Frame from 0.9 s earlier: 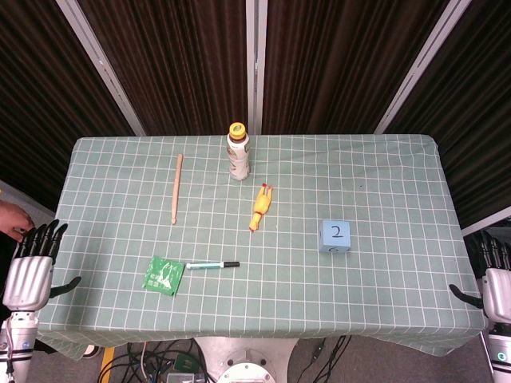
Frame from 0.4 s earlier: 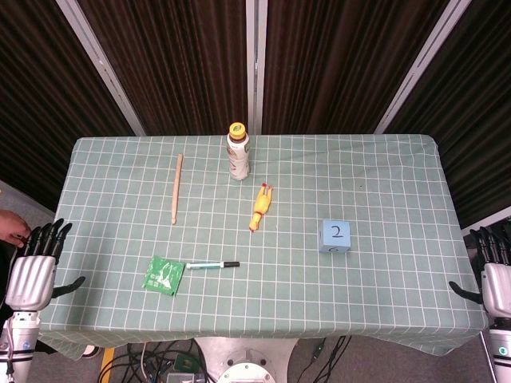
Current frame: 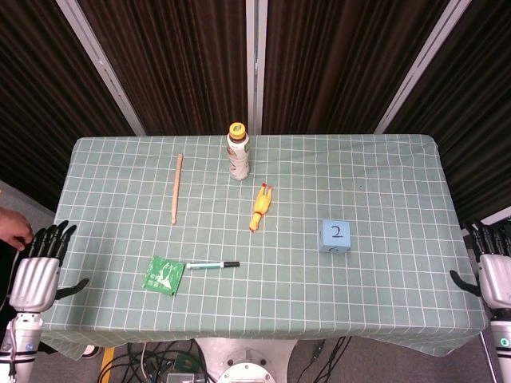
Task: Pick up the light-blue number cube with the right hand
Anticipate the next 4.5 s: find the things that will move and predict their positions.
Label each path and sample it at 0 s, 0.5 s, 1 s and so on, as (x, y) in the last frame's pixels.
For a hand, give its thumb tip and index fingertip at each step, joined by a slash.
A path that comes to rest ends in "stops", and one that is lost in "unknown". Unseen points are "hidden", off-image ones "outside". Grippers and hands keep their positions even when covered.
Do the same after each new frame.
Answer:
light-blue number cube: (335, 236) (335, 236) (335, 236) (333, 236) (321, 233) (312, 235) (304, 239) (299, 242) stops
left robot hand: (88, 280)/(76, 226) (89, 279)/(79, 226) (86, 279)/(75, 226) (81, 279)/(68, 225) (75, 279)/(61, 225) (69, 280)/(52, 225) (65, 280)/(46, 226) stops
right robot hand: (451, 271)/(466, 224) (445, 279)/(429, 220) (411, 273)/(380, 227) (383, 264)/(352, 227) (359, 253)/(331, 220) (339, 251)/(313, 220) (323, 252)/(298, 224) (312, 255)/(288, 230) (313, 260)/(289, 235) (326, 257)/(294, 224)
human hand: (22, 248)/(30, 242) (25, 243)/(34, 238) (33, 234)/(40, 228) (20, 251)/(26, 243) (6, 262)/(12, 254) (16, 243)/(24, 237) (20, 234)/(30, 227) (4, 247)/(12, 239) (8, 242)/(16, 235) (28, 223)/(38, 219)

